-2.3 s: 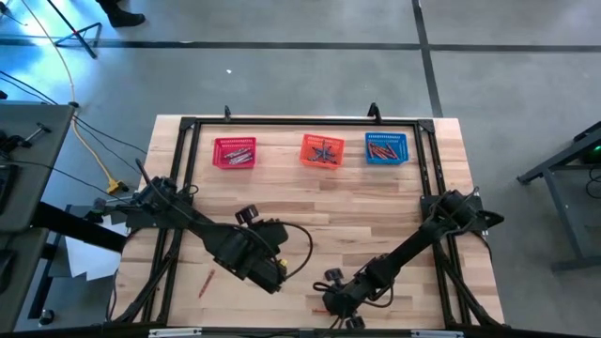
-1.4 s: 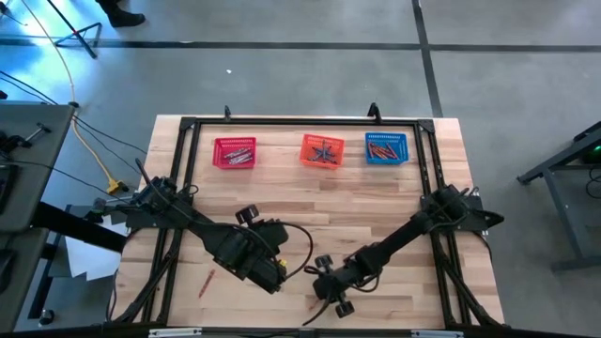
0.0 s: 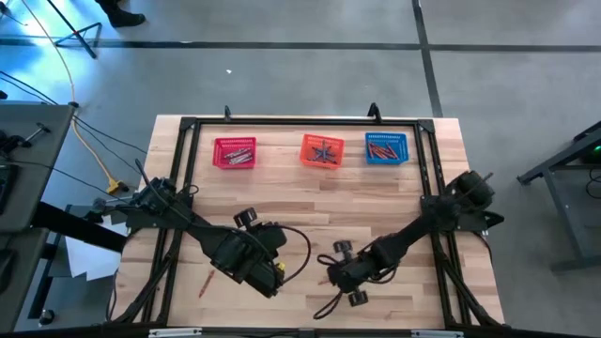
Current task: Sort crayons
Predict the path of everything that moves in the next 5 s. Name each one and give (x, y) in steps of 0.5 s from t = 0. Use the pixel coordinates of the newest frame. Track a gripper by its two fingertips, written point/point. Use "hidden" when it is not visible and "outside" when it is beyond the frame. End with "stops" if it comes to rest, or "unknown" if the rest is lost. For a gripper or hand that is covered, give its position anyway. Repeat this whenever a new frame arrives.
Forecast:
robot's left gripper: (272, 232)/(275, 239) (270, 232)/(274, 239) (268, 226)/(273, 232) (277, 199)/(283, 204) (276, 185)/(282, 190) (276, 184)/(283, 189) (277, 185)/(283, 190) (277, 185)/(283, 190) (272, 196)/(277, 202) (240, 242)/(245, 247) (209, 279)/(216, 282)
robot's right gripper: (334, 280)/(334, 280) (340, 255)/(340, 255) (353, 179)/(353, 179) (362, 140)/(362, 140) (386, 140)/(386, 140) (391, 145)/(391, 145) (391, 152)/(391, 152) (387, 150)/(390, 147) (377, 146)/(381, 143) (358, 166)/(360, 161) (352, 186)/(353, 180)

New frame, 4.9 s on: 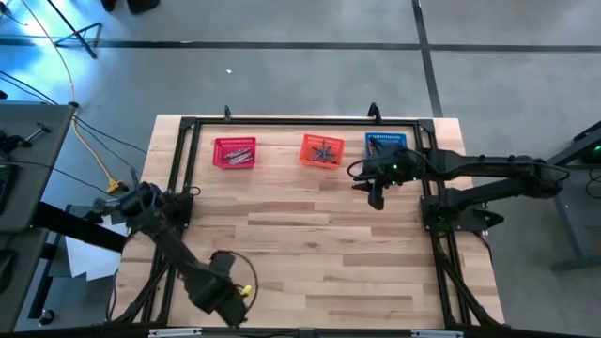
robot's left gripper: (209, 279)/(216, 282) (203, 288)/(210, 290) (196, 286)/(203, 289) (202, 286)/(207, 290) (221, 282)/(224, 284) (252, 266)/(253, 267) (236, 287)/(237, 289) (228, 284)/(232, 288) (229, 285)/(234, 289) (232, 287)/(233, 288) (246, 279)/(246, 279)

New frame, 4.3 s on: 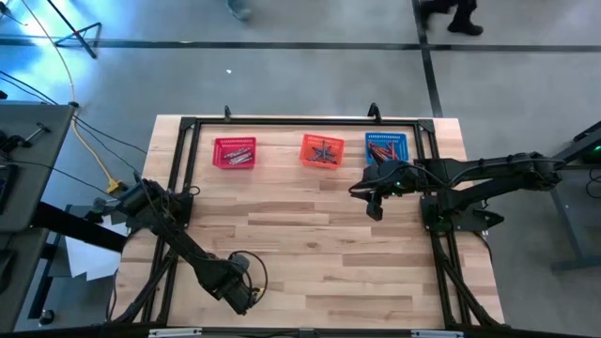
red crayon: hidden hidden hidden (305, 226) (321, 218) (325, 215) (324, 214) (326, 213) (330, 212) (334, 210) (339, 205)
robot's left gripper: (230, 286)/(234, 289) (238, 282)/(238, 282) (269, 267)/(269, 267) (317, 214)/(317, 214) (327, 212)/(327, 212) (329, 210)/(329, 210) (329, 209)/(329, 209) (329, 206)/(329, 206) (336, 208)/(336, 208) (338, 207)/(338, 207) (339, 210)/(340, 212)
robot's right gripper: (351, 195)/(353, 188) (352, 195)/(353, 189) (353, 195)/(354, 189) (347, 199)/(348, 192) (341, 209)/(341, 201) (330, 212)/(330, 204) (330, 213)/(330, 205) (338, 209)/(338, 201) (336, 210)/(336, 201) (334, 209)/(334, 202) (334, 207)/(334, 207)

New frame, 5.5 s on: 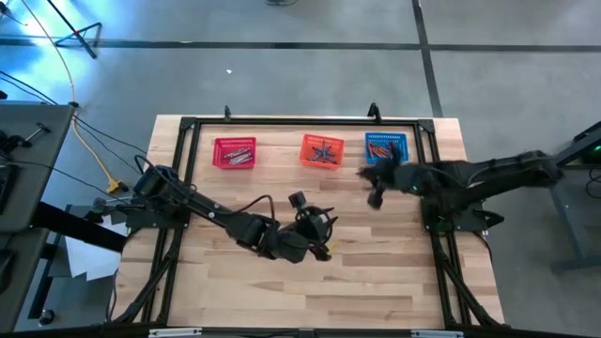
red crayon: (364, 176) hidden (380, 152) (379, 152) hidden (378, 151) stops
robot's left gripper: (335, 208)/(338, 215) (331, 209)/(334, 216) (328, 212)/(331, 219) (328, 212)/(331, 219) (311, 198)/(315, 205) (255, 188)/(260, 193) (241, 198)/(247, 202) (245, 197)/(250, 201) (246, 198)/(251, 202) (251, 198)/(257, 202) (252, 198)/(258, 202)
robot's right gripper: (356, 173)/(356, 173) (372, 142)/(373, 142) (380, 144)/(382, 143) (379, 147)/(383, 143) (365, 154)/(368, 150) (365, 182)/(364, 177) (363, 229)/(361, 222) (367, 233)/(365, 226) (367, 233)/(366, 227) (373, 229)/(371, 222) (388, 216)/(385, 210)

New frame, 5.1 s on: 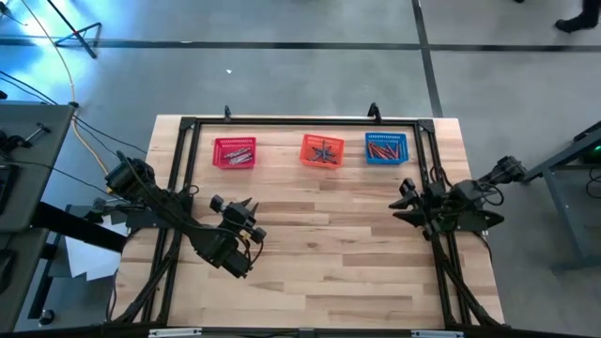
robot's left gripper: (252, 198)/(258, 202) (253, 200)/(258, 204) (255, 221)/(261, 224) (265, 224)/(270, 228) (251, 201)/(254, 206) (244, 209)/(243, 216) (241, 199)/(240, 206) stops

